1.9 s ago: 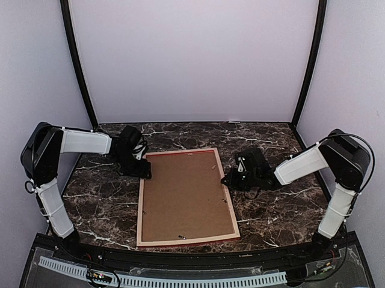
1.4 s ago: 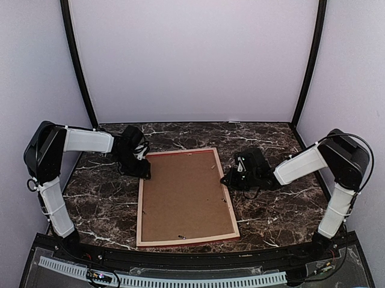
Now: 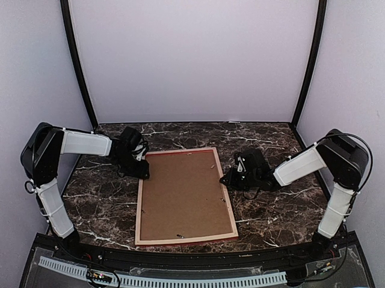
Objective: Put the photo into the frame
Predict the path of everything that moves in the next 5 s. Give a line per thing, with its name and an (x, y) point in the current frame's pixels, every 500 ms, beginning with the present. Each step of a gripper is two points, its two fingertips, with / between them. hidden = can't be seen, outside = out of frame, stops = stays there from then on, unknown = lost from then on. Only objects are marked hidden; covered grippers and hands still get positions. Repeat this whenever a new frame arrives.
robot's left gripper: (140, 175)/(149, 177) (138, 176)/(146, 177) (138, 177)/(144, 177) (137, 177)/(142, 177) (133, 177)/(142, 177) (136, 179)/(145, 178) (149, 173)/(156, 173) (146, 174)/(151, 174) stops
robot's right gripper: (221, 182)/(224, 183) (221, 182)/(224, 183) (220, 182)/(223, 183) (219, 182)/(222, 183) (218, 182)/(221, 183) (223, 184)/(226, 185) (229, 188)/(232, 190) stops

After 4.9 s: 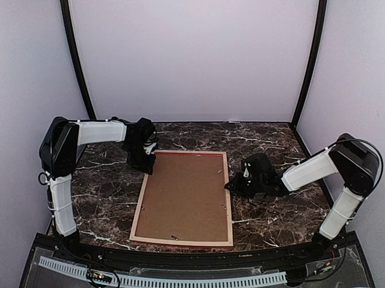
robot's left gripper: (146, 172)/(152, 174) (146, 172)/(153, 174) (146, 174)/(152, 176) (146, 174)/(150, 175) (145, 173)/(155, 175) (145, 173)/(154, 175) (141, 182)/(147, 182) (142, 185)/(149, 185) (144, 184)/(148, 184) stops
robot's right gripper: (226, 187)/(229, 189) (226, 187)/(229, 189) (225, 187)/(228, 188) (225, 187)/(228, 188) (224, 186)/(227, 188) (224, 186)/(227, 187) (223, 183)/(226, 184) (225, 183)/(234, 185) (218, 170)/(230, 171) (218, 169)/(229, 170) (222, 169)/(229, 170)

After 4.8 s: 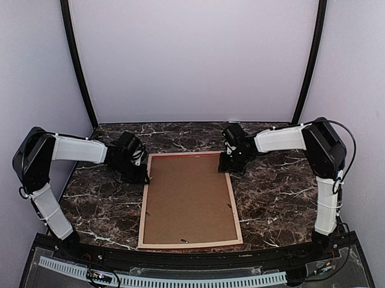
robot's right gripper: (220, 170)/(228, 170) (223, 167)/(232, 168) (218, 168)/(229, 170) (220, 170)/(228, 170) (223, 169)/(228, 170) (221, 170)/(228, 169) (223, 170)/(228, 169) (220, 171)/(228, 169) (223, 171)/(236, 171) (226, 196)/(240, 195) (227, 207)/(238, 205)

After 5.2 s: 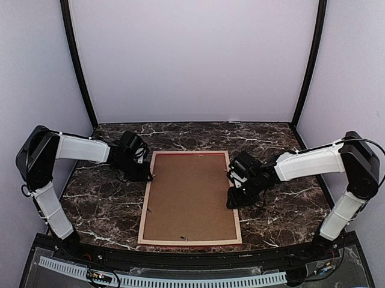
wooden picture frame: (190, 197) (189, 197) (189, 196) (189, 196) (190, 196) (192, 196) (195, 193) (195, 193) (196, 192) (194, 193) (194, 197)
robot's left gripper: (148, 180)/(152, 180) (148, 179)/(151, 179) (148, 179)/(151, 179) (147, 179)/(152, 179) (139, 173)/(155, 173) (140, 158)/(157, 160) (150, 155)/(164, 160) (156, 159)/(163, 161) (152, 166)/(155, 166) (137, 188)/(142, 187) (136, 199)/(146, 198)
robot's right gripper: (228, 207)/(236, 205) (229, 205)/(234, 204) (224, 201)/(235, 200) (225, 207)/(237, 206) (234, 202)/(238, 202) (235, 189)/(238, 187) (234, 173)/(242, 166) (244, 173)/(256, 169) (250, 198)/(265, 198) (247, 204)/(261, 204) (247, 202)/(255, 202)

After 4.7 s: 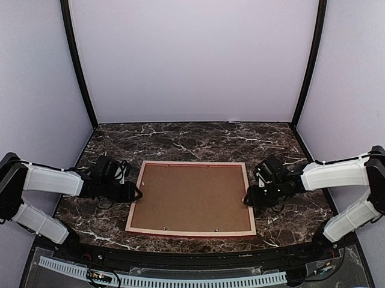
robot's left gripper: (135, 196)/(142, 195) (131, 196)/(146, 196) (138, 183)/(152, 186) (142, 185)/(151, 186) (143, 185)/(149, 187) (143, 188)/(148, 189) (140, 188)/(151, 189) (140, 185)/(149, 185) (142, 185)/(148, 185) stops
robot's right gripper: (245, 202)/(257, 202) (250, 201)/(256, 201) (253, 201)/(258, 200) (253, 200)/(258, 200) (254, 200)/(259, 200) (254, 200)/(259, 199) (254, 200)/(259, 199) (250, 197)/(263, 196) (249, 195)/(262, 194) (248, 193)/(261, 193) (248, 198)/(260, 197)

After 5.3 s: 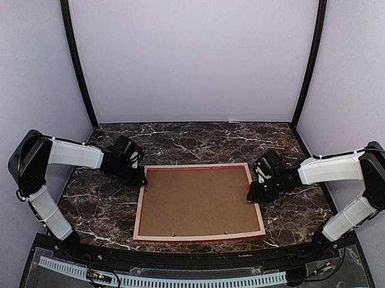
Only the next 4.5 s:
robot's left gripper: (142, 183)/(147, 183) (142, 183)/(146, 183) (142, 183)/(146, 183) (142, 183)/(146, 183) (142, 182)/(146, 182) (142, 182)/(146, 182) (142, 182)/(146, 182) (140, 181)/(147, 181) (134, 180)/(149, 181) (127, 165)/(147, 166)
robot's right gripper: (248, 197)/(257, 198) (250, 198)/(256, 198) (249, 199)/(255, 198) (249, 201)/(256, 200) (249, 203)/(255, 201) (249, 202)/(255, 201) (247, 191)/(256, 189) (249, 189)/(263, 188) (253, 210)/(264, 210) (253, 213)/(261, 213)

